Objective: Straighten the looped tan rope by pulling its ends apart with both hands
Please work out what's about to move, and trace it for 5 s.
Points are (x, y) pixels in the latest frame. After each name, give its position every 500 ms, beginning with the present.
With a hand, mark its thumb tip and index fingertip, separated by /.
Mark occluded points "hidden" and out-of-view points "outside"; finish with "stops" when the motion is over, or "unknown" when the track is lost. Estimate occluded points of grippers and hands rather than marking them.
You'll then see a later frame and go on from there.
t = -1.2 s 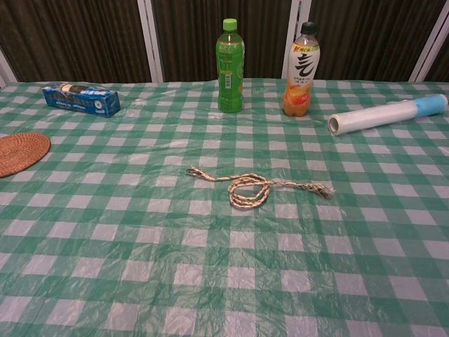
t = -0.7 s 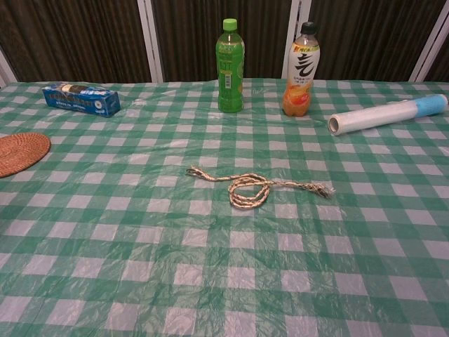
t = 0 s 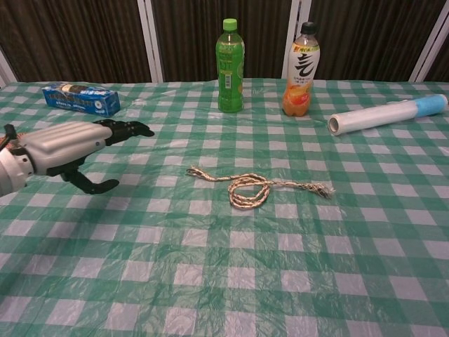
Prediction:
tan braided rope: (255, 187) (255, 187) (255, 187) (255, 188) (255, 188) (255, 188) (250, 189) (244, 189) (240, 189) (237, 189) (235, 189)
left robot hand: (117, 183)/(153, 134) (174, 176)/(198, 150) (199, 180)/(214, 166) (193, 180)/(201, 172) (194, 180)/(197, 176) (194, 179)/(195, 176) (188, 178)/(190, 176) (181, 179)/(183, 176) (175, 179)/(177, 176) (172, 179)/(174, 176) (169, 178)/(172, 175)
right robot hand: outside outside outside outside outside outside outside (374, 179)/(351, 153) (321, 179)/(306, 160) (302, 180)/(292, 165) (296, 177)/(290, 167)

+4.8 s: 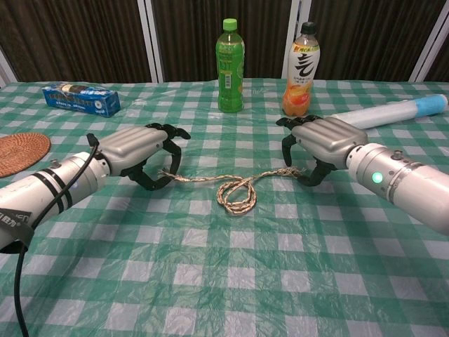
tan braided rope: (235, 189) (234, 189) (234, 188) (239, 185) (265, 180) (282, 185) (278, 187) (275, 190) stops
left robot hand: (170, 178)/(172, 175) (169, 178)/(171, 175) (168, 177)/(170, 174) (159, 174)/(162, 171) (131, 175)/(134, 172) (97, 174)/(100, 170) (67, 176)/(71, 172) (54, 183)/(58, 179) (57, 188)/(61, 184) (52, 189)/(61, 176) (24, 180)/(51, 131)
right robot hand: (298, 178)/(289, 166) (294, 176)/(291, 168) (296, 174)/(295, 169) (319, 162)/(317, 157) (398, 145)/(397, 140) (448, 152)/(448, 146) outside outside outside outside outside

